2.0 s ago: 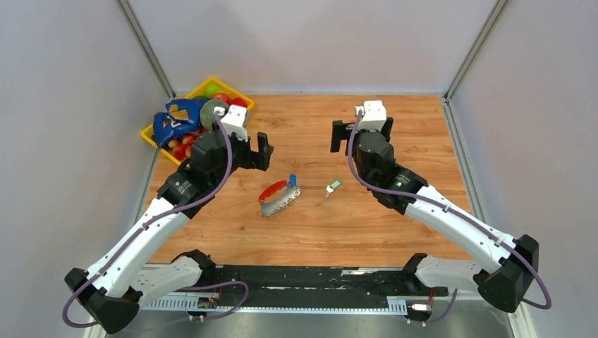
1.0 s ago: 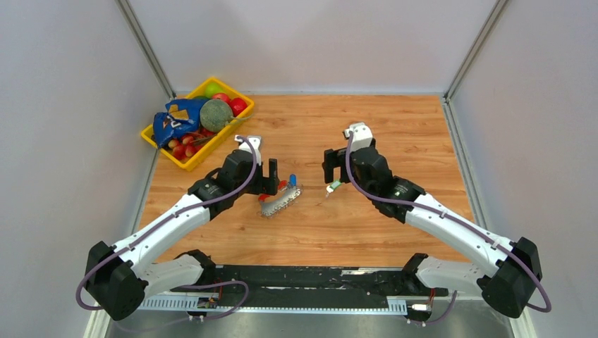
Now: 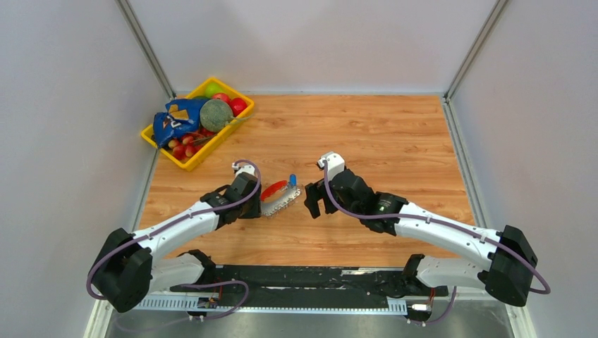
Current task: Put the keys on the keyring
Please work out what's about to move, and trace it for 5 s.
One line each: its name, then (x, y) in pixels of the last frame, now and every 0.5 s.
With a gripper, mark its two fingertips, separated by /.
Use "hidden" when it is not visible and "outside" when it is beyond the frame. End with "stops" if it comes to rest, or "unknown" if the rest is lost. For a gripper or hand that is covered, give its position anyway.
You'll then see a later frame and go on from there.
robot's left gripper: (250, 210)/(259, 210) (249, 215)/(260, 212) (252, 216)/(260, 210) (253, 224)/(260, 216) (253, 221)/(258, 213) (254, 219)/(259, 210) (257, 216)/(258, 212) (257, 212)/(257, 212) (256, 186)/(256, 186) (267, 175)/(267, 175) (269, 182)/(269, 182)
robot's right gripper: (306, 203)/(327, 190) (302, 210)/(323, 196) (302, 215)/(323, 201) (303, 217)/(324, 203) (302, 219)/(323, 204) (302, 219)/(322, 205) (302, 220)/(322, 206) (302, 221)/(323, 206) (302, 219)/(323, 203) (297, 209)/(316, 188) (291, 221)/(302, 196)

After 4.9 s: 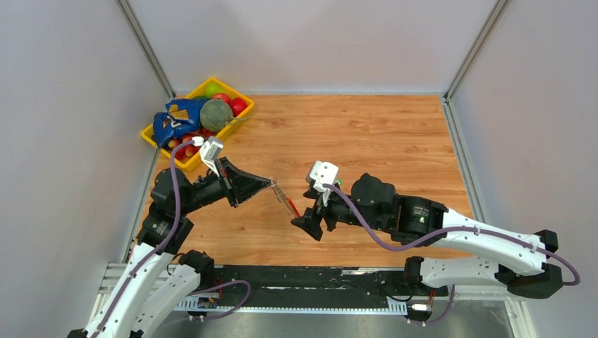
metal keyring holder with red handle and blue key tag: (285, 201) (283, 209) (277, 212) (271, 214) (271, 217) (272, 218) (270, 219) (278, 225) (282, 238) (273, 243) (274, 239)
robot's left gripper: (269, 181)/(269, 181) (266, 188)/(266, 188) (260, 188)/(260, 188) (258, 190)/(258, 190) (257, 194)/(257, 194) (256, 196)/(256, 196) (255, 198)/(255, 198) (244, 189)/(247, 211) (257, 202)/(258, 221) (258, 219)/(257, 227) (259, 220)/(259, 225)
robot's right gripper: (292, 221)/(304, 195) (290, 221)/(296, 198) (285, 206)/(291, 186) (270, 206)/(274, 188) (262, 204)/(265, 190) (260, 202)/(261, 195) (259, 199)/(259, 199) (268, 210)/(268, 210) (270, 225)/(270, 225) (263, 223)/(263, 223) (261, 223)/(261, 223)

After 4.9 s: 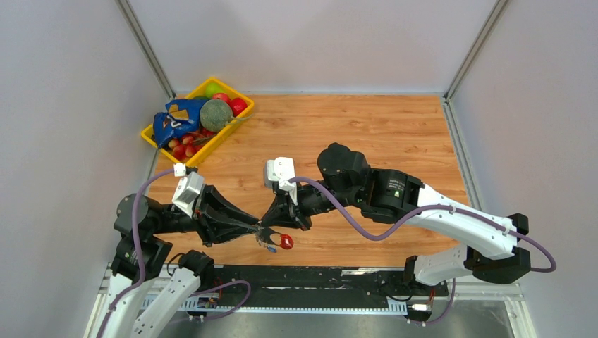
metal keyring holder with red handle and blue key tag: (274, 239) (274, 237) (269, 224) (268, 222) (267, 221) (268, 220) (272, 220) (275, 219) (277, 218) (279, 219) (282, 221)
robot's left gripper: (258, 220)/(258, 226) (259, 222)/(259, 222) (258, 210)/(258, 210) (257, 201)/(257, 201) (255, 199)/(255, 199) (254, 200)/(254, 200) (254, 203)/(254, 203) (256, 201)/(256, 201) (259, 200)/(259, 200) (259, 200)/(259, 200) (261, 204)/(261, 204)
robot's right gripper: (262, 223)/(262, 223) (262, 223)/(262, 223) (271, 227)/(271, 206) (277, 225)/(282, 203) (274, 211)/(274, 211) (274, 212)/(274, 212) (277, 213)/(278, 212) (280, 212)/(280, 211) (281, 212)/(281, 212) (282, 213)/(282, 213) (285, 216)/(286, 215)

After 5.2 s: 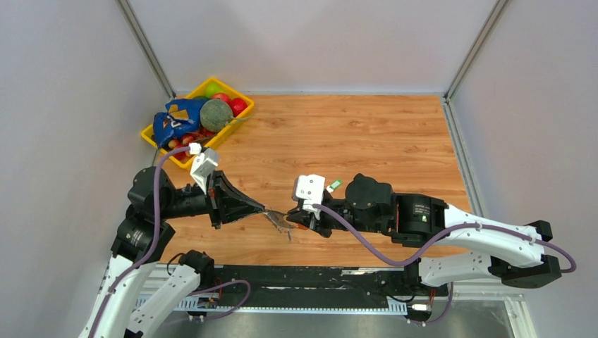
metal keyring holder with red handle and blue key tag: (283, 222) (290, 230) (292, 234) (289, 240) (287, 240) (288, 240) (287, 235) stops
robot's left gripper: (264, 207)/(264, 207) (270, 219)/(270, 219) (271, 229)/(271, 229) (274, 232)/(274, 232) (279, 223)/(279, 223) stops
robot's right gripper: (288, 216)/(288, 215) (294, 223)/(294, 223) (295, 228)/(296, 228) (296, 227)/(299, 213) (296, 229)/(298, 214) (300, 228)/(302, 214) (302, 242)/(300, 228) (287, 240)/(285, 231) (281, 236)/(279, 230) (283, 233)/(281, 228) (282, 228)/(282, 226)

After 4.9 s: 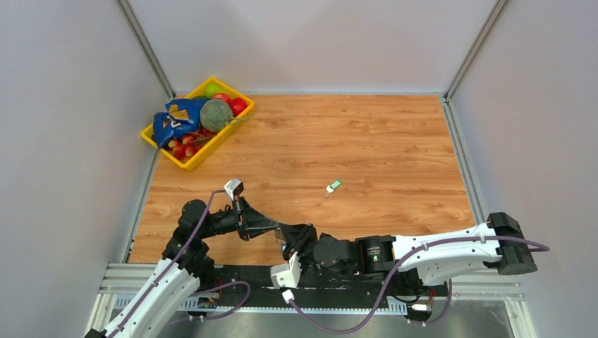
metal keyring holder with red handle and blue key tag: (283, 236) (283, 235) (282, 234) (284, 225) (288, 227) (288, 236) (276, 230) (275, 251) (279, 237) (270, 239) (268, 234)
robot's left gripper: (278, 223)/(278, 223) (278, 222)/(278, 222) (277, 221)/(277, 221) (277, 231)/(277, 227) (273, 217)/(274, 217) (271, 217)/(272, 221) (270, 211)/(269, 220) (268, 213)/(268, 221) (268, 214)/(267, 221) (268, 219)/(268, 219) (265, 212)/(265, 212)
robot's right gripper: (283, 230)/(282, 227) (282, 226)/(282, 225) (282, 223)/(282, 223) (283, 216)/(283, 216) (288, 223)/(288, 223) (289, 224)/(289, 224) (279, 222)/(279, 222) (274, 225)/(274, 224) (271, 220)/(271, 220) (269, 219)/(269, 219) (281, 222)/(282, 210)

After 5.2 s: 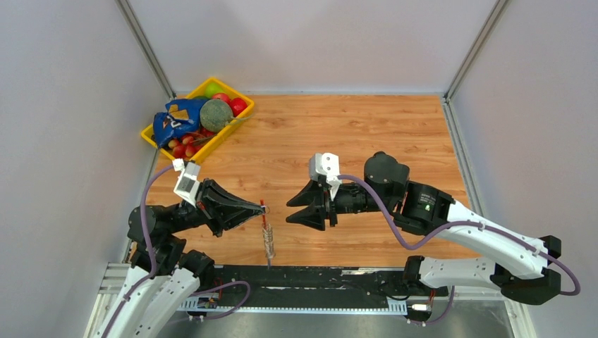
metal keyring holder with red handle and blue key tag: (267, 232) (262, 231) (257, 226) (255, 232) (254, 227) (245, 234) (245, 233) (250, 230) (262, 231) (281, 235) (282, 245)
robot's left gripper: (263, 207)/(263, 207) (254, 204)/(254, 204) (249, 207)/(249, 207) (243, 206)/(243, 206) (242, 208)/(242, 208) (240, 209)/(240, 209) (238, 210)/(238, 210) (244, 202)/(243, 210) (251, 201)/(250, 218) (256, 200)/(256, 217) (265, 215)/(263, 229)
robot's right gripper: (286, 218)/(287, 205) (274, 209)/(275, 201) (271, 208)/(271, 200) (257, 213)/(257, 206) (249, 214)/(249, 207) (246, 213)/(246, 208) (242, 213)/(242, 212) (245, 210)/(245, 210) (266, 207)/(266, 207) (281, 221)/(281, 220) (282, 229)/(282, 229)

